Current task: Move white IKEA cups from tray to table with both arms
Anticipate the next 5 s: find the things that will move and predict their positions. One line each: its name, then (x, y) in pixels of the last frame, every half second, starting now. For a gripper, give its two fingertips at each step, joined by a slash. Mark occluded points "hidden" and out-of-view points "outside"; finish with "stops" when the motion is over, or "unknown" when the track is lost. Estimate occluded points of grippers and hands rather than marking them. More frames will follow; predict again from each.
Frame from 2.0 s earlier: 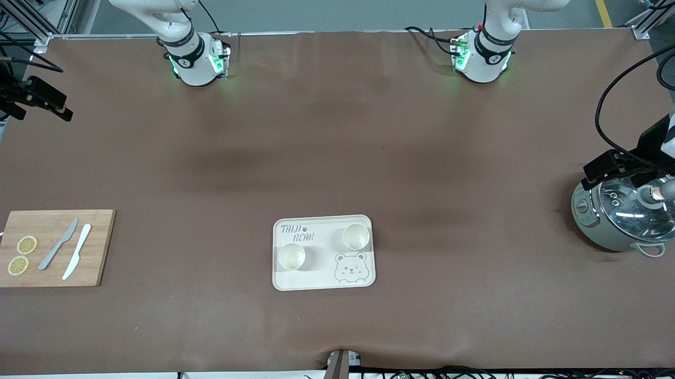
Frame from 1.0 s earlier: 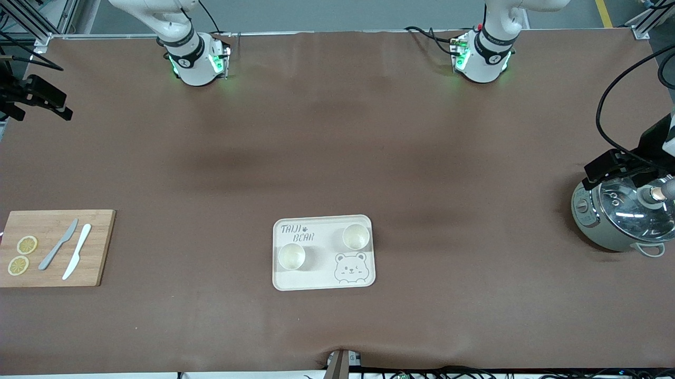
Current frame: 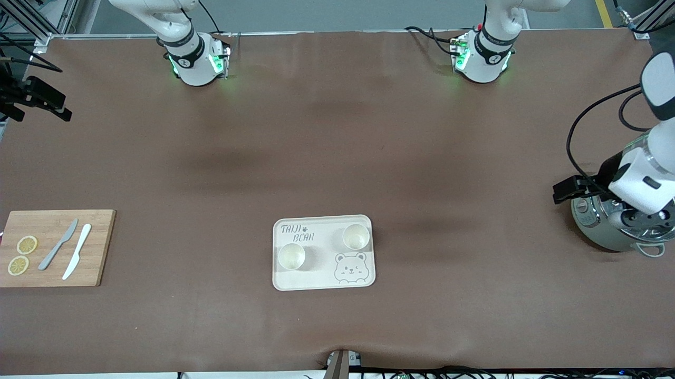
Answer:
white cup: (356, 236) (356, 236) (356, 236) (356, 236) (356, 236) (356, 236) (356, 237) (356, 237) (355, 238) (359, 243) (382, 256)
robot's left gripper: (556, 201)/(597, 198) (520, 211)/(558, 211) (484, 230)/(518, 226) (438, 249)/(469, 238) (393, 250)/(421, 238) (364, 242)/(391, 229) (353, 236)/(379, 224) (356, 236)/(373, 227) (362, 235)/(364, 234) (363, 239)/(364, 238) (387, 251)/(388, 250)
robot's right gripper: (25, 118)/(69, 118) (31, 128)/(74, 127) (98, 184)/(137, 182) (160, 226)/(195, 228) (198, 238)/(231, 242) (226, 246)/(257, 249) (240, 251)/(270, 254) (252, 253)/(281, 256) (261, 254)/(289, 257) (266, 254)/(293, 257) (270, 255)/(294, 257)

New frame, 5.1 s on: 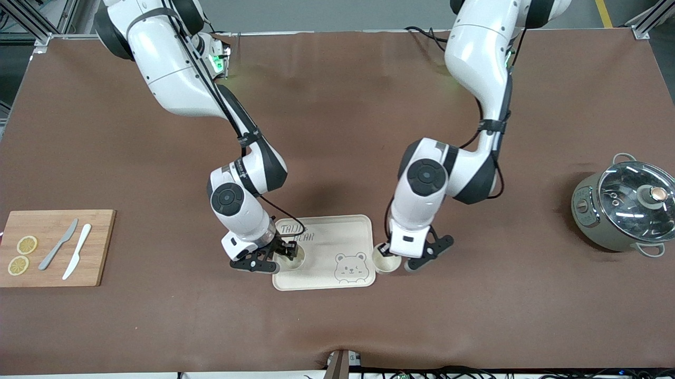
white cup: (292, 256) (291, 256) (290, 255) (284, 252) (237, 256) (183, 259) (155, 258) (154, 264) (158, 266) stops
white cup: (386, 259) (422, 265) (459, 268) (493, 271) (512, 272) (524, 275) stops
robot's left gripper: (394, 253)/(395, 252) (431, 261)/(431, 260) (471, 266)/(472, 265) (505, 269)/(506, 269) (523, 268)/(524, 268) (537, 272)/(537, 272) (533, 273)/(534, 273) (526, 275)/(540, 271) (531, 283)/(560, 275) (545, 273)/(578, 267) (559, 246)/(593, 242)
robot's right gripper: (272, 255)/(292, 257) (279, 256)/(286, 257) (282, 257)/(283, 257) (277, 253)/(278, 253) (222, 259)/(223, 259) (171, 263)/(172, 263) (141, 264)/(142, 264) (144, 270)/(145, 269) (148, 272)/(149, 271) (151, 273)/(152, 273) (147, 276)/(157, 272)

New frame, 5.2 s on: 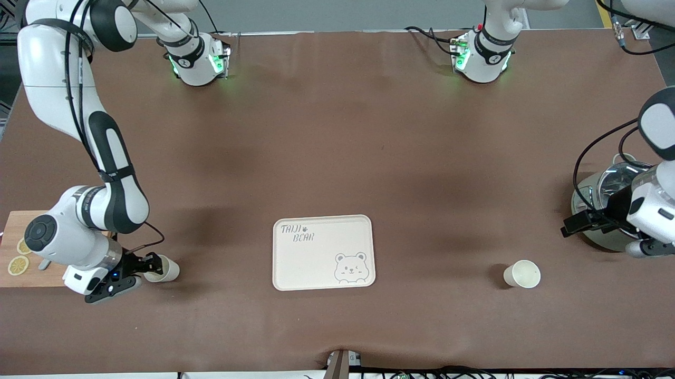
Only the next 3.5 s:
robot's left gripper: (565, 233)/(601, 229) (583, 188)/(623, 187) (599, 153)/(642, 152) (599, 151)/(642, 149) (600, 151)/(644, 150) (599, 157)/(645, 156) (604, 161)/(651, 159) (601, 164)/(648, 162)
robot's right gripper: (139, 280)/(160, 272) (128, 280)/(158, 268) (96, 249)/(129, 238) (16, 158)/(61, 154) (25, 157)/(68, 157) stops

